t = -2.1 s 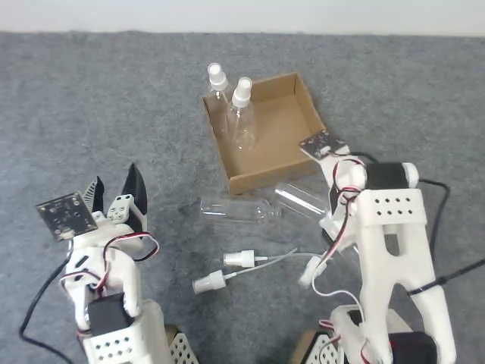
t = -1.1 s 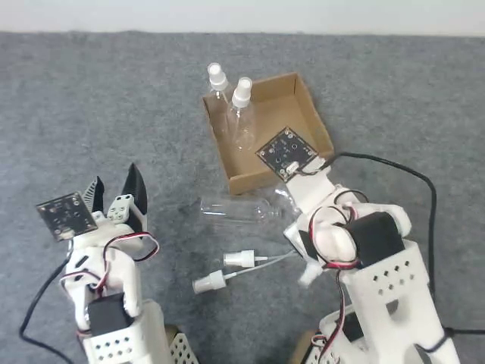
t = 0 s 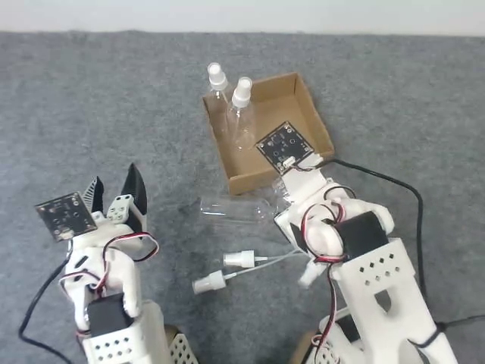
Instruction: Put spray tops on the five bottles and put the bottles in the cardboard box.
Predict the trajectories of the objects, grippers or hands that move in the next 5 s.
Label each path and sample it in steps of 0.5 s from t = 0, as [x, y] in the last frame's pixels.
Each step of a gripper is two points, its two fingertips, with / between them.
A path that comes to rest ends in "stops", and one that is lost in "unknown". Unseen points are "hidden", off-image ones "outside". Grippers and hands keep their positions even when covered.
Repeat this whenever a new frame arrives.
clear plastic bottle: hidden hidden [312, 226] [312, 217] [316, 213] [325, 210] [336, 205] [356, 200] [360, 200] stops
white spray top with tube: [258, 258] [258, 258] [258, 258] [258, 258] [258, 258] [258, 258] [258, 258] [258, 258] [256, 258] [249, 257] [247, 252]
left gripper: [98, 176]/[133, 162] [98, 176]/[133, 163] [98, 176]/[133, 163] [96, 174]/[132, 161] [109, 168]/[149, 160] [146, 176]/[186, 174] [188, 196]/[224, 201] [215, 226]/[243, 244] [221, 242]/[241, 272] [221, 247]/[238, 277] [223, 252]/[235, 272]
right gripper: [289, 231]/[324, 206] [285, 221]/[321, 199] [280, 212]/[318, 191] [283, 208]/[320, 189] [289, 205]/[326, 187] [299, 199]/[336, 185] [311, 192]/[350, 181] [332, 183]/[374, 179] [336, 183]/[379, 179] stops

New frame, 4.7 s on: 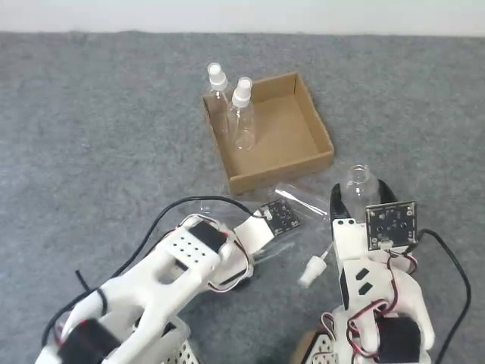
white spray top with tube: [246, 256] [247, 250] [246, 250] [242, 235] [219, 216] [184, 210] [148, 205] [130, 209] [119, 215] [105, 217] [97, 225]
white spray top with tube: [226, 274] [224, 273] [222, 274] [213, 277] [195, 273] [174, 269] [152, 265] [144, 263] [142, 263] [140, 265] [136, 270]
left gripper: [221, 249]/[237, 278] [225, 254]/[234, 269] [225, 257]/[231, 266] [220, 244]/[227, 253] [200, 228]/[209, 236] [169, 226]/[179, 232] [137, 224]/[149, 228] [120, 230]/[133, 232] [112, 237]/[124, 238] [102, 240]/[114, 238] [91, 246]/[111, 239]

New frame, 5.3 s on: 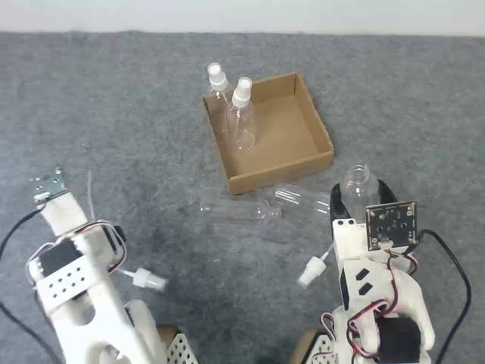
white spray top with tube: [96, 235] [95, 234] [95, 234] [97, 234] [98, 234] [98, 234] [96, 234] [79, 249] [71, 267] [71, 275] [71, 275]
left gripper: [83, 254]/[116, 240] [78, 243]/[111, 230] [68, 221]/[99, 213] [62, 214]/[92, 207] [60, 212]/[89, 204] [74, 212]/[93, 207] [83, 213]/[94, 210] [54, 238]/[62, 232] [42, 269]/[48, 262] [32, 281]/[57, 262] [24, 262]/[49, 259]

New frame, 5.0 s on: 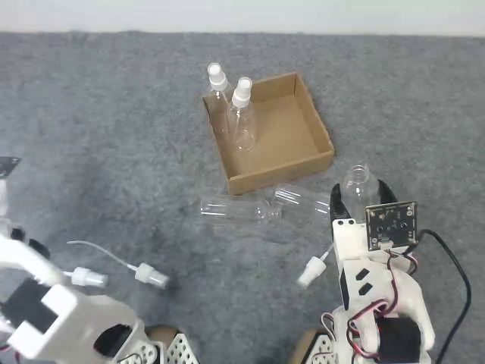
white spray top with tube: [71, 275] [71, 275] [71, 275] [71, 275] [72, 274] [72, 273] [74, 270] [74, 264] [67, 249] [68, 231] [65, 208]
left gripper: [24, 262]/[49, 259] [36, 247]/[60, 262] [49, 245]/[67, 268] [58, 246]/[73, 271] [71, 253]/[85, 277] [83, 259]/[97, 282] [88, 259]/[98, 276] [87, 254]/[94, 266] [79, 237]/[86, 249] [78, 217]/[86, 227] [75, 190]/[85, 200]

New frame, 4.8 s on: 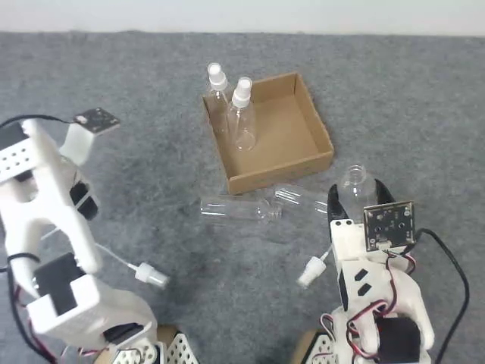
clear plastic bottle: [358, 199] [356, 199] [350, 199] [343, 199] [338, 199] [331, 201] [315, 203] [297, 206] [280, 211] [262, 221] [250, 230]
white spray top with tube: [67, 218] [62, 193] [71, 187] hidden hidden [121, 161] [130, 157] [143, 152] [159, 144] [171, 141] [172, 141]
left gripper: [77, 202]/[86, 212] [71, 171]/[83, 180] [76, 162]/[90, 169] [83, 154]/[98, 158] [91, 146]/[107, 148] [106, 134]/[127, 133] [117, 129]/[141, 126] [127, 124]/[152, 120] [143, 117]/[167, 111] [154, 110]/[178, 104] [154, 110]/[178, 104]
right gripper: [334, 184]/[376, 178] [333, 184]/[374, 178] [326, 185]/[368, 178] [319, 187]/[359, 179] [313, 189]/[353, 180] [306, 192]/[345, 180] [290, 196]/[327, 181] [272, 201]/[307, 183] [257, 208]/[289, 188] [240, 221]/[271, 197] [229, 232]/[256, 206]

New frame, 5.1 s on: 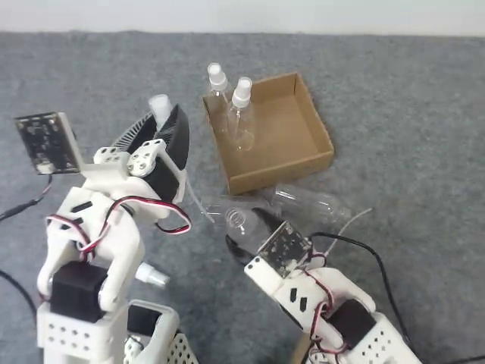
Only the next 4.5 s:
clear plastic bottle: [248, 231] [242, 236] [239, 238] [239, 238] [239, 238] [241, 237] [242, 236] [244, 235] [249, 227] [251, 222]
white spray top with tube: [172, 141] [173, 150] [174, 162] [182, 168] [189, 175] [198, 179] [208, 184] [218, 188] stops
left gripper: [154, 110]/[178, 104] [154, 122]/[180, 117] [155, 137]/[182, 133] [163, 143]/[190, 140] [170, 150]/[198, 148] [182, 155]/[209, 156] [195, 161]/[221, 164] [208, 166]/[233, 172] stops
right gripper: [227, 234]/[253, 208] [222, 241]/[246, 214] [219, 245]/[242, 217] [219, 245]/[242, 217] [219, 245]/[242, 217] [220, 244]/[244, 216] [221, 242]/[246, 214] [223, 240]/[248, 212] [229, 232]/[255, 206] [231, 224]/[259, 200]

